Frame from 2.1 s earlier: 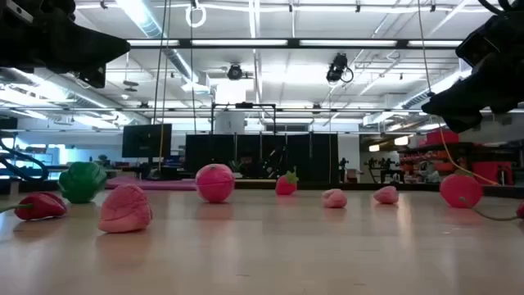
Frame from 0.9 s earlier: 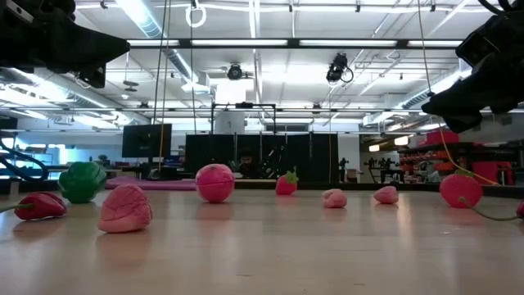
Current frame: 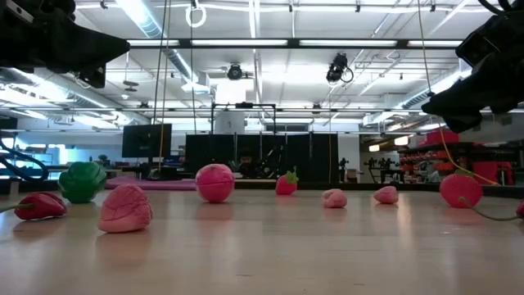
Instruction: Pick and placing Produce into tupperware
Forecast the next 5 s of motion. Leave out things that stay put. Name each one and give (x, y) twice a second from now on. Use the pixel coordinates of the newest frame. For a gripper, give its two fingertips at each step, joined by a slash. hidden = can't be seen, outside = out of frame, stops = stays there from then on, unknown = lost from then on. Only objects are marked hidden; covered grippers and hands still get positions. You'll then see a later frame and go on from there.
robot's left gripper: (129, 45)/(127, 43) (129, 44)/(127, 43) (129, 45)/(127, 42) (129, 45)/(127, 42) (129, 44)/(127, 43) (129, 19)/(127, 17) (126, 62)/(114, 50) (121, 98)/(102, 88) outside (95, 89)/(73, 87) (78, 151)/(42, 159)

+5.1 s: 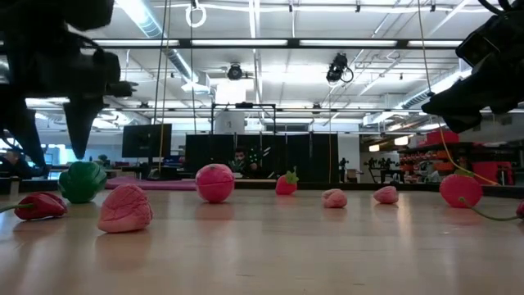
green bell pepper: (83, 182) (83, 182) (92, 182) (98, 182) (102, 182) (111, 180) (125, 147) hidden hidden hidden hidden
robot's left gripper: (81, 158)/(42, 167) (95, 171)/(49, 182) (116, 173)/(69, 187) (121, 178)/(71, 194) (124, 179)/(82, 194) (121, 177)/(86, 190) (108, 117)/(76, 120) outside outside outside outside

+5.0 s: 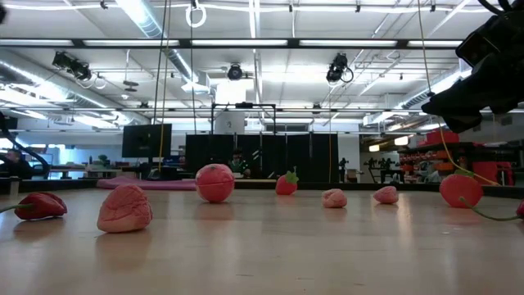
red chili pepper: (40, 206) (40, 206) (40, 206) (40, 206) (36, 205) (33, 205) (30, 200) (30, 168) (42, 132) hidden hidden
robot's left gripper: outside (8, 63)/outside (39, 173)/outside (72, 194)/(10, 203) (73, 195)/(20, 204) (56, 212)/(8, 223) (41, 217)/(20, 222) (54, 177)/(52, 178) (50, 122)/(49, 122) outside outside

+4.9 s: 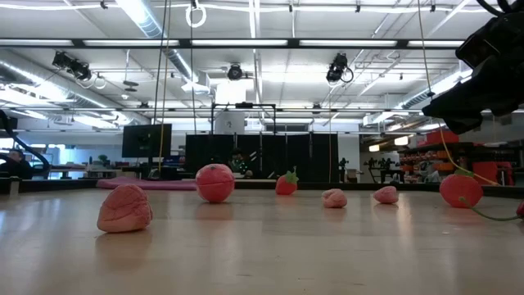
robot's right gripper: (433, 105)/(424, 112) (433, 105)/(424, 112) (433, 105)/(424, 112) (432, 105)/(424, 112) (436, 77)/(424, 84) (426, 85)/(411, 88) (440, 144)/(431, 153) (480, 172)/(465, 175) (480, 173)/(464, 174) (488, 190)/(474, 190) (483, 196)/(469, 195)

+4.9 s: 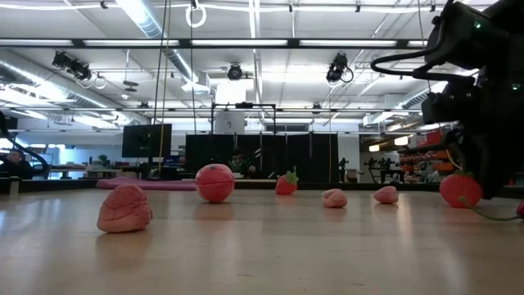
large red strawberry: (461, 189) (443, 189) (434, 189) stops
robot's left gripper: outside outside outside outside outside outside (97, 144)/(97, 144) (107, 102)/(107, 102) (142, 67)/(142, 68) stops
robot's right gripper: (487, 199)/(472, 198) (466, 191)/(452, 189) (447, 186)/(436, 185) (444, 185)/(434, 184) (433, 181)/(425, 181) (433, 181)/(425, 181) (434, 181)/(425, 181) (399, 126)/(392, 131) (409, 124)/(400, 133) (399, 160)/(397, 165) (399, 190)/(397, 189)

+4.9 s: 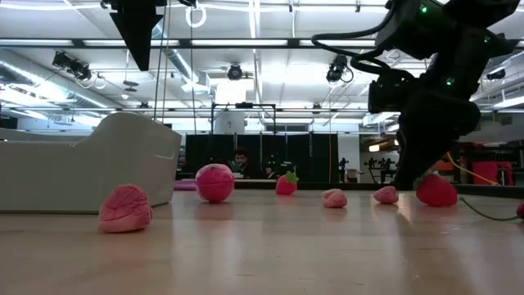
large red strawberry: (436, 189) (431, 188) (425, 188) (309, 83) (174, 42) hidden hidden hidden hidden hidden hidden
small pink lump: (386, 195) (385, 195) (385, 195) (354, 194) (342, 194) stops
robot's left gripper: (143, 68)/(143, 70) (143, 68)/(143, 70) (143, 69)/(143, 70) (143, 69)/(143, 70) (136, 13)/(137, 12) (131, 3)/(132, 3) (131, 3)/(132, 3) (131, 3)/(132, 3) (132, 3)/(132, 3) outside outside
robot's right gripper: (399, 191)/(397, 190) (393, 188)/(393, 187) (386, 183)/(386, 183) (281, 63)/(281, 63) (158, 16)/(158, 16) (70, 77)/(70, 77) (88, 115)/(100, 120) (205, 50)/(212, 53) (271, 107)/(274, 105) (291, 160)/(294, 153) (286, 170)/(290, 164)

